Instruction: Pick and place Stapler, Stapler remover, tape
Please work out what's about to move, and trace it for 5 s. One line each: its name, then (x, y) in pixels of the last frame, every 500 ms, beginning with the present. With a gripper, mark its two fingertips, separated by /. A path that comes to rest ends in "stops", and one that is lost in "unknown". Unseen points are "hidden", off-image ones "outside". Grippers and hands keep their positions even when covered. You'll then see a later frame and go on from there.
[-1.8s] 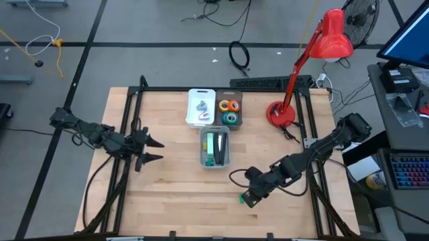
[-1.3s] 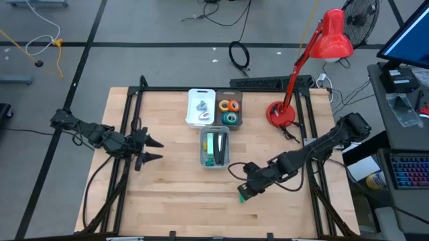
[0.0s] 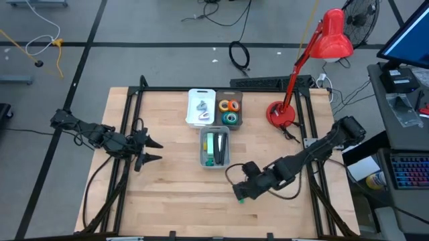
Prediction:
small green stapler: (242, 198) hidden hidden hidden hidden hidden hidden hidden (212, 158) hidden hidden
robot's right gripper: (238, 192)/(245, 189) (237, 198)/(244, 195) (238, 199)/(246, 196) (237, 200)/(244, 196) (236, 199)/(243, 196) (239, 198)/(243, 196) (238, 195)/(241, 194) (218, 162)/(221, 161) (211, 147)/(213, 145) (209, 156)/(211, 154) (210, 158)/(211, 156)

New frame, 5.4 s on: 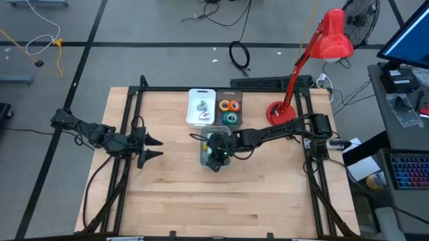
robot's left gripper: (163, 144)/(164, 154) (163, 144)/(164, 154) (164, 145)/(164, 154) (163, 149)/(160, 160) (161, 145)/(158, 156) (157, 136)/(156, 147) (165, 142)/(163, 153) (165, 147)/(163, 158) (165, 150)/(162, 162) stops
robot's right gripper: (210, 159)/(211, 156) (209, 160)/(211, 155) (208, 155)/(210, 150) (219, 152)/(220, 145) (245, 152)/(246, 145) (268, 147)/(266, 142) (274, 147)/(273, 142) (268, 149)/(267, 143) (265, 151)/(265, 146) stops

